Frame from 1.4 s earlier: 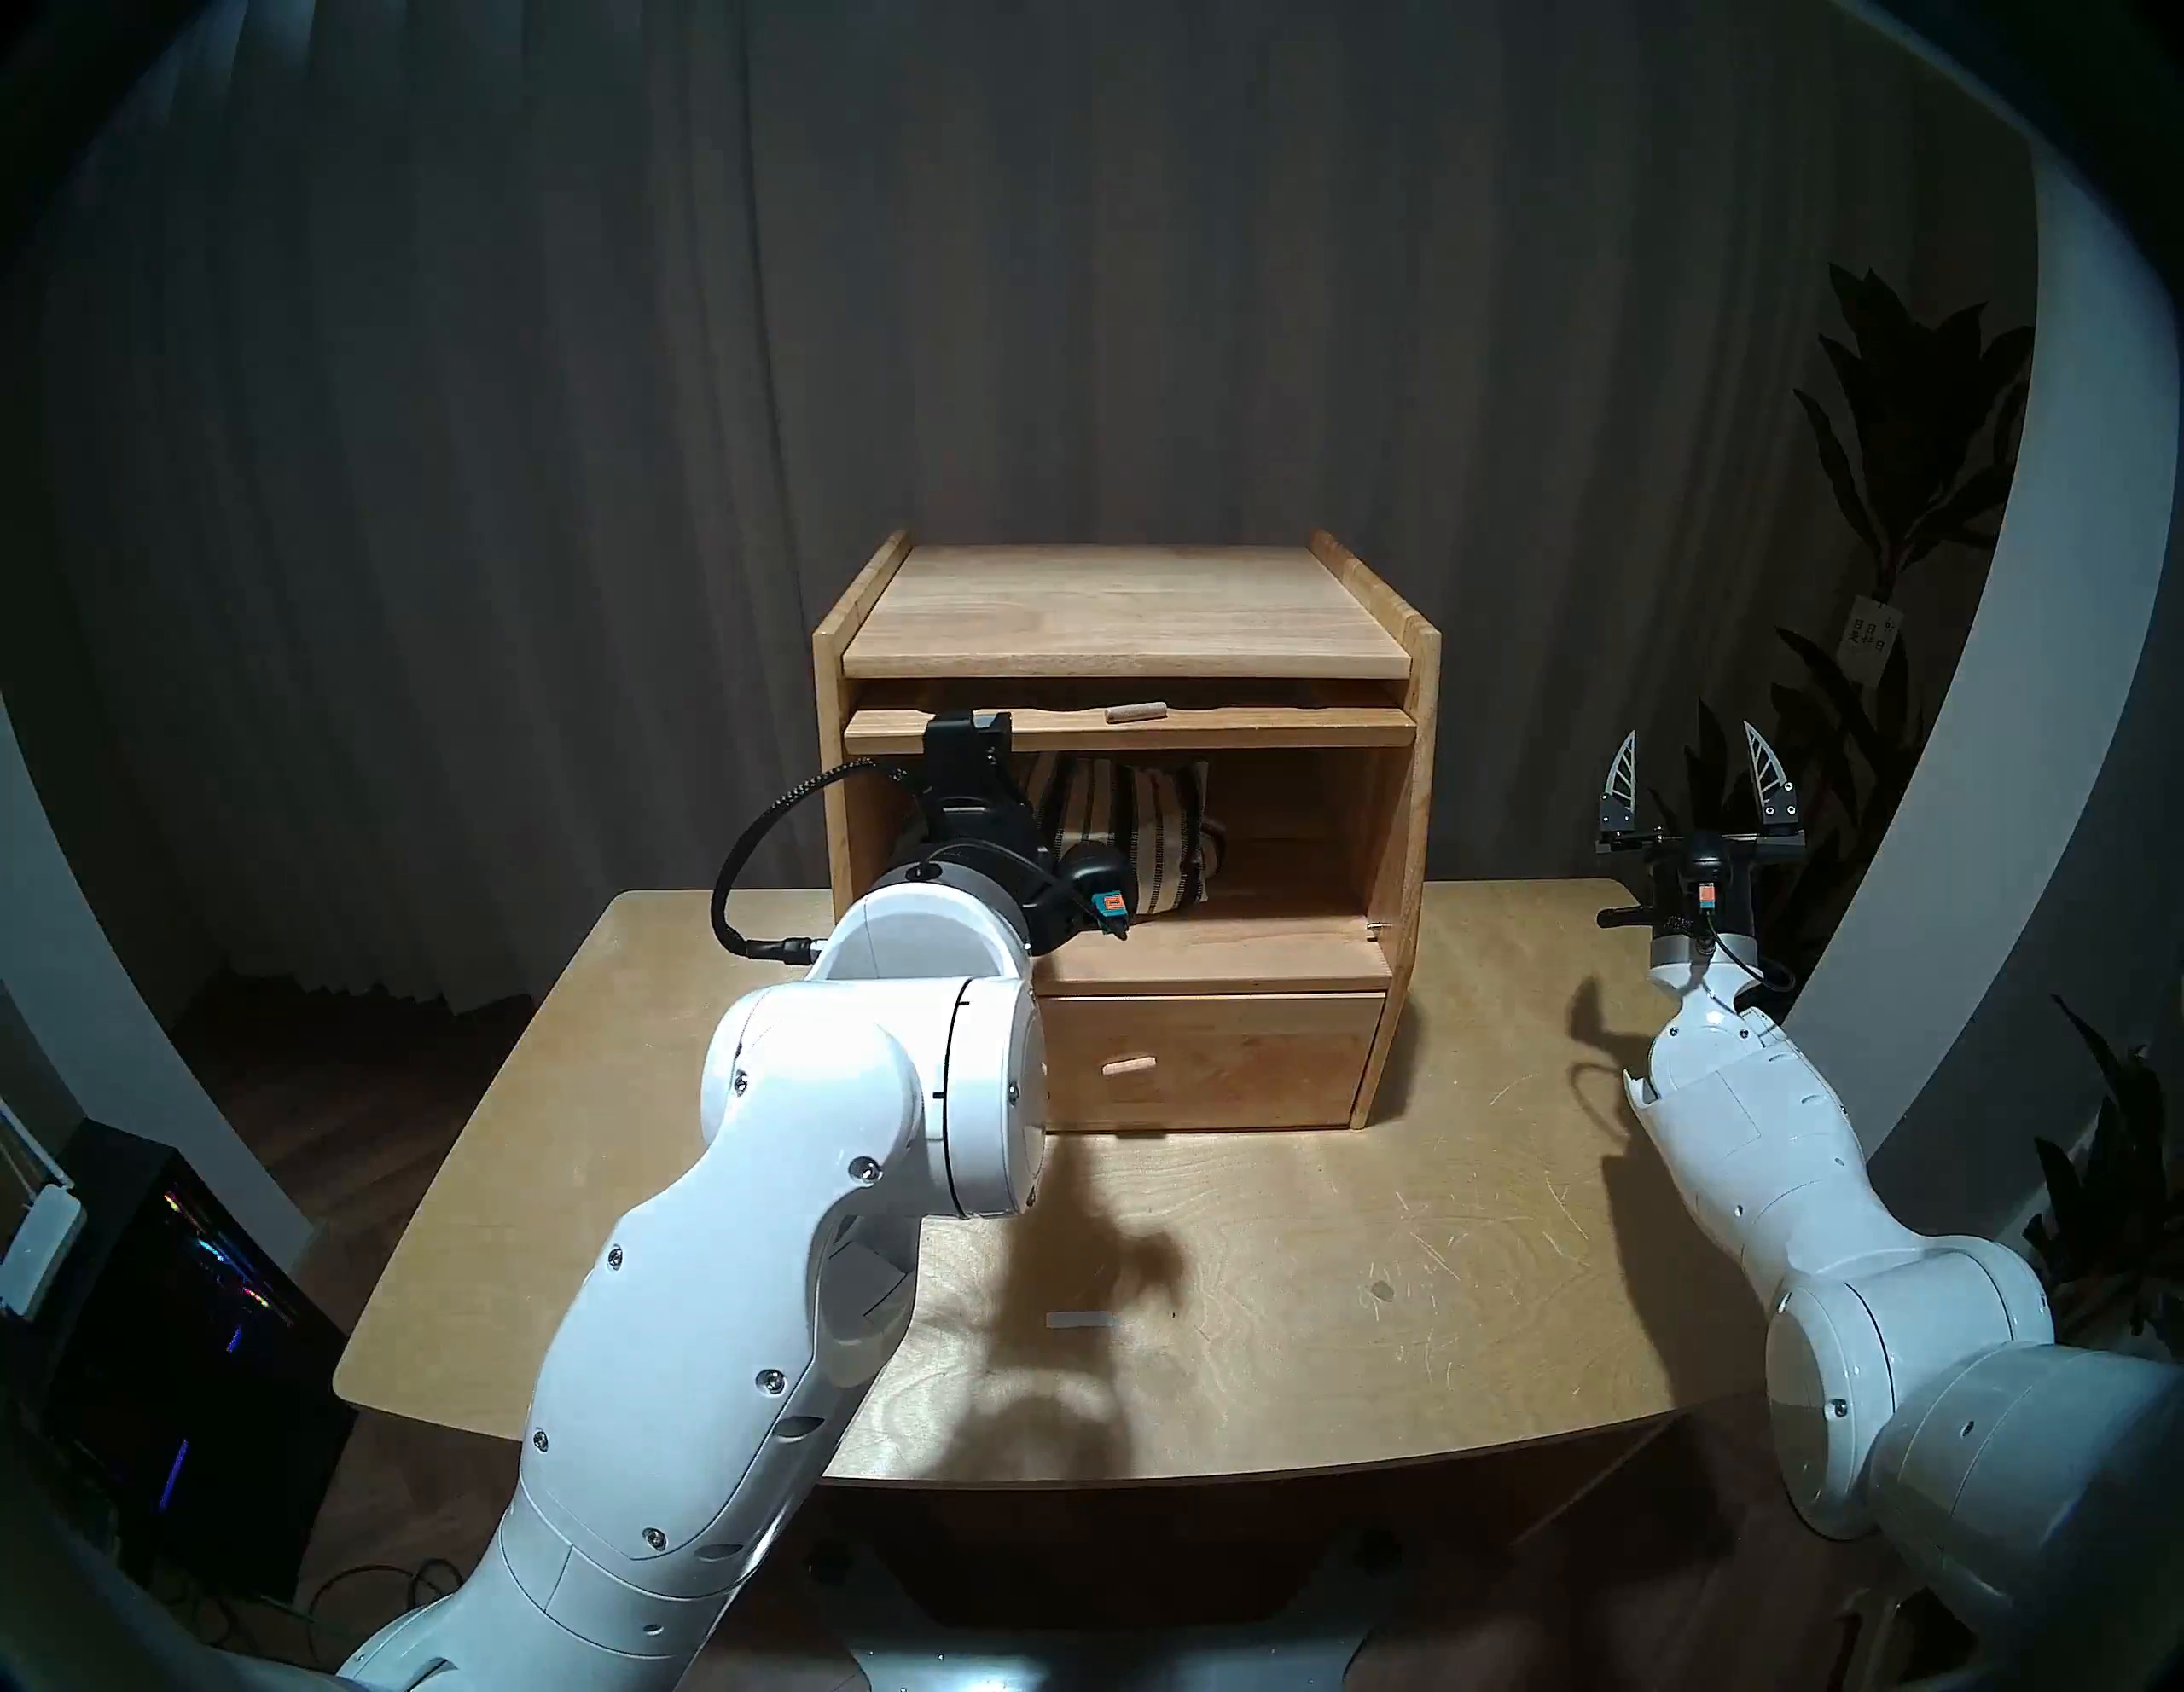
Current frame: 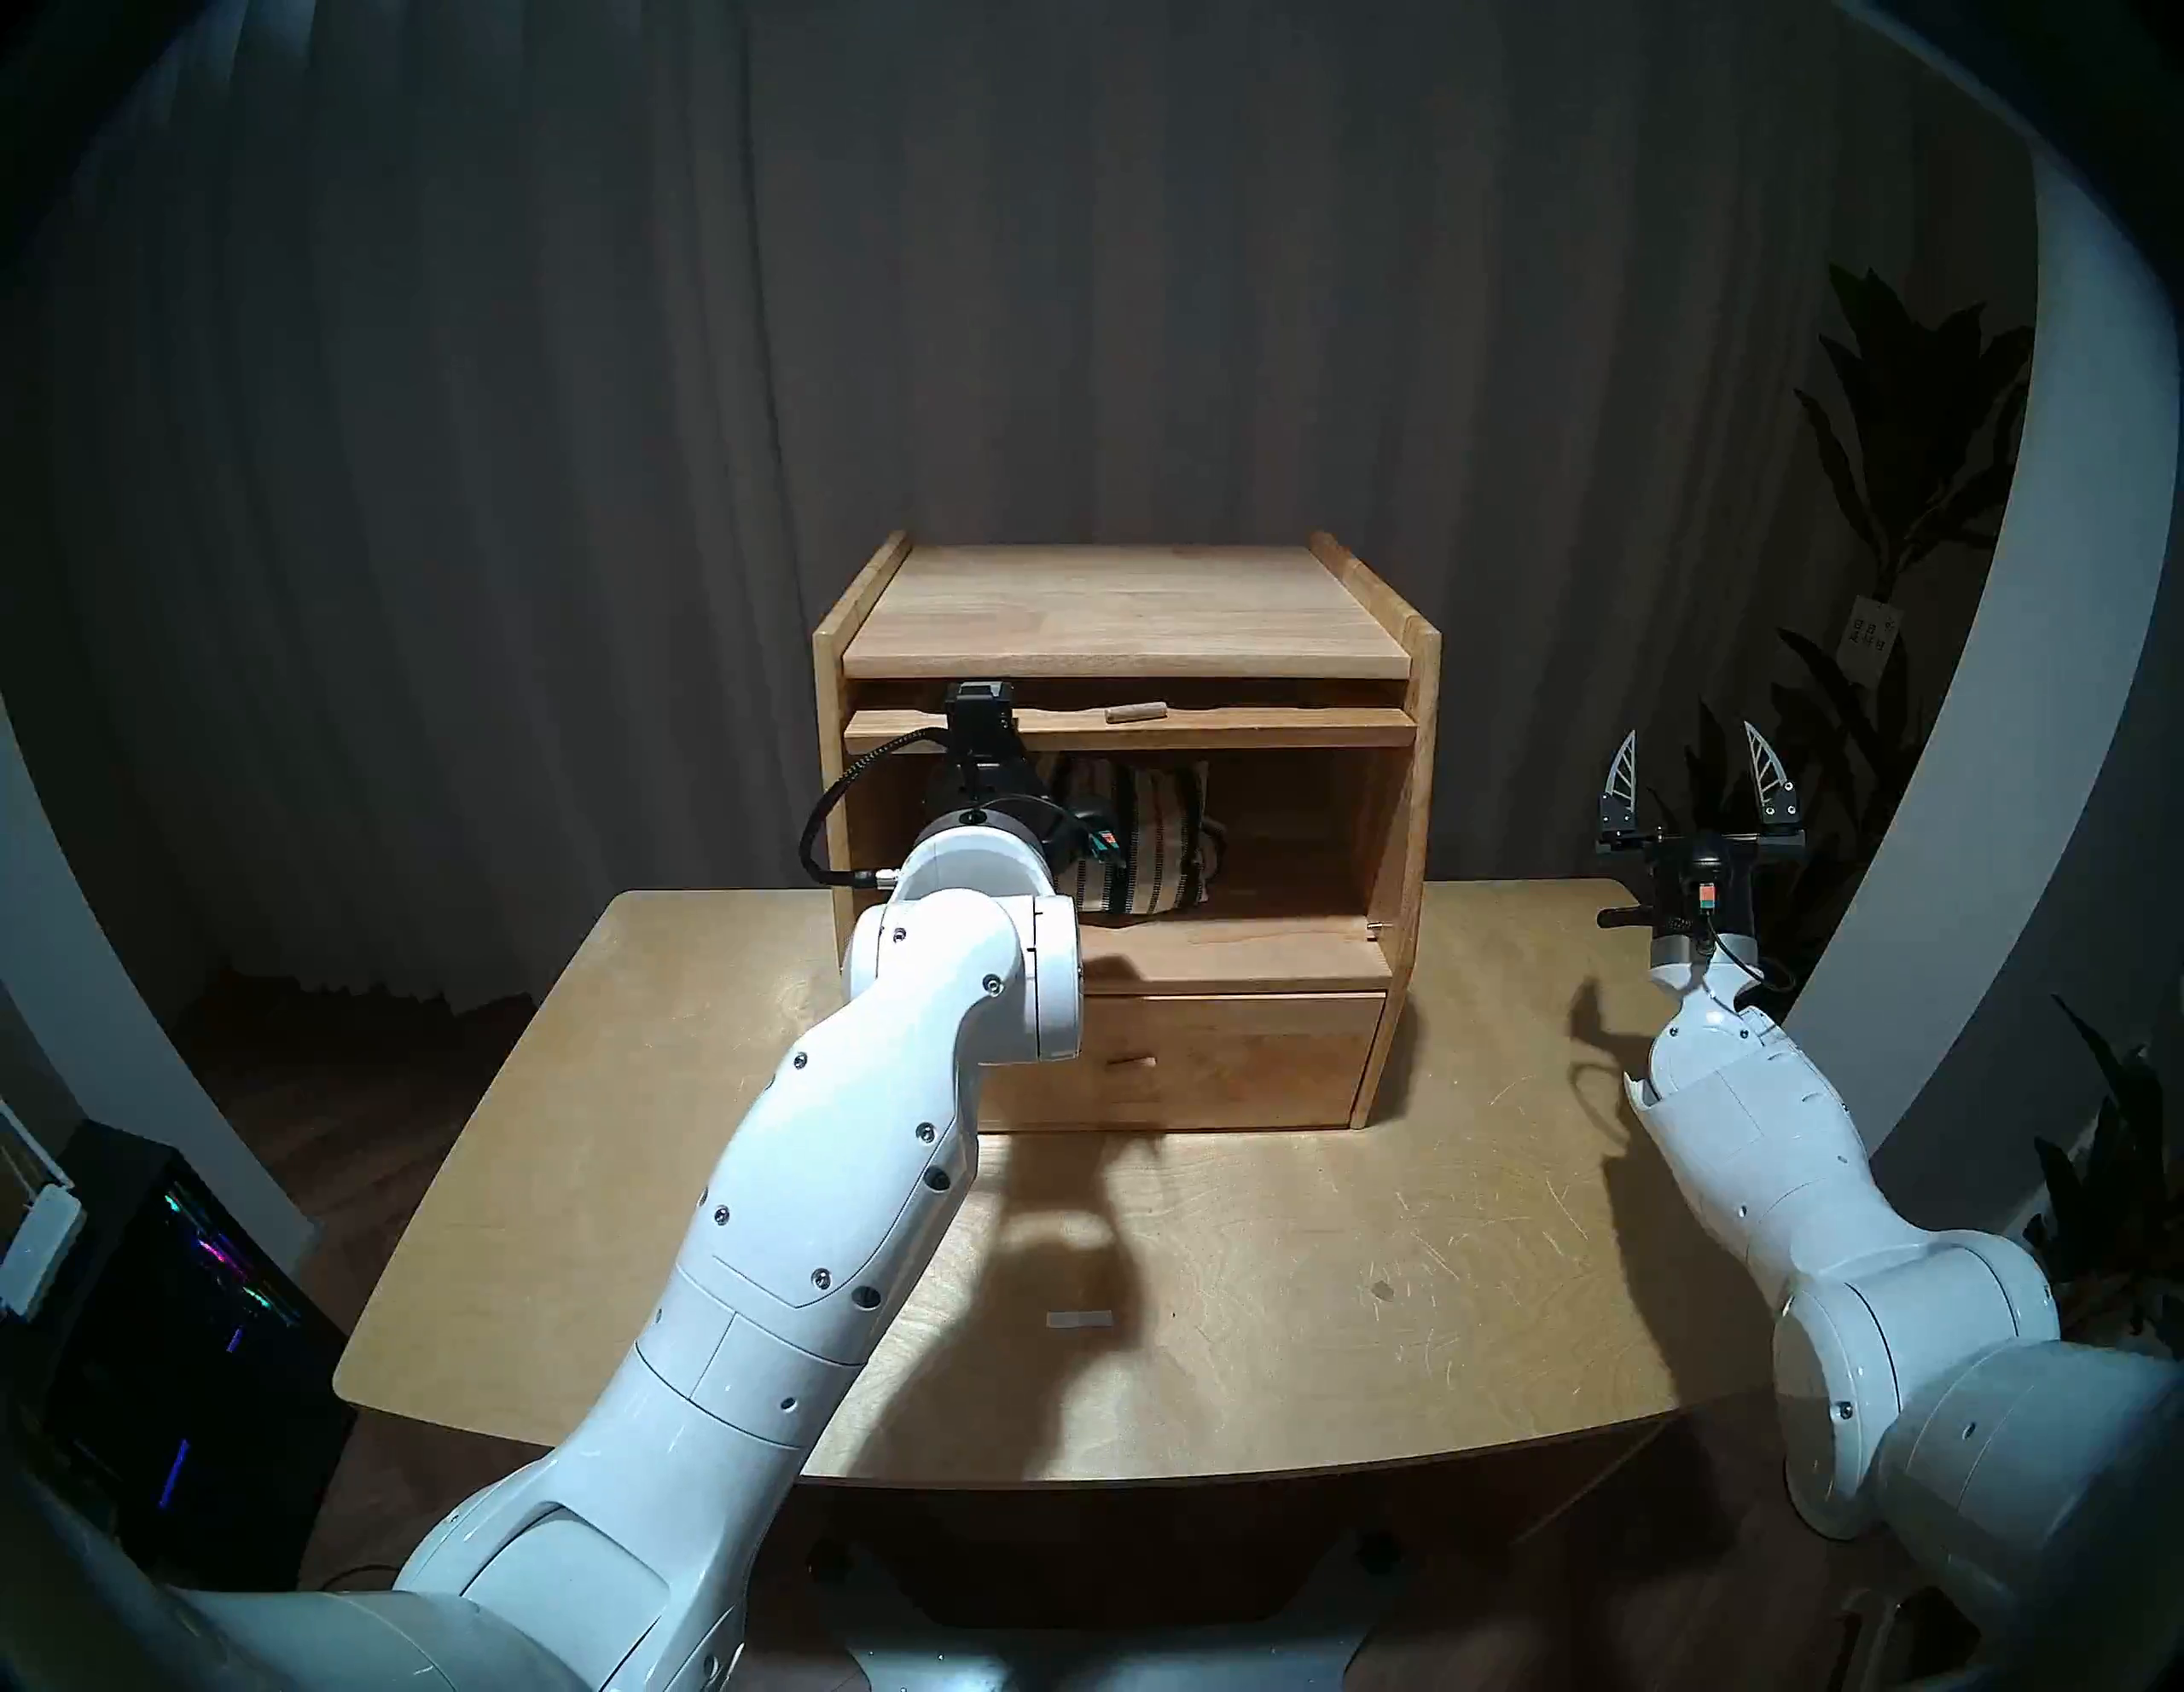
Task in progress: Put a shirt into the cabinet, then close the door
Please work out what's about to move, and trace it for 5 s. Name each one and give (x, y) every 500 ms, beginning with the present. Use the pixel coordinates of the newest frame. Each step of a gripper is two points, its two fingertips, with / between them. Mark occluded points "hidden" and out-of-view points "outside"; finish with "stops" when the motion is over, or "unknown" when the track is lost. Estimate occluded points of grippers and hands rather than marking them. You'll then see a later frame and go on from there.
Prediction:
wooden cabinet door with wavy window: (1126, 699) (1126, 708) (1126, 716) (1130, 744) (1130, 781) (1136, 805) (1133, 811) stops
robot's left gripper: (986, 687)/(992, 772) (986, 650)/(991, 713) (978, 684)/(982, 712) (971, 722)/(978, 754) (944, 782)/(955, 816) (886, 859)/(894, 879) (776, 986)/(778, 989) (714, 876)/(717, 879) (665, 874)/(678, 879) (625, 877)/(733, 909) (618, 872)/(722, 889)

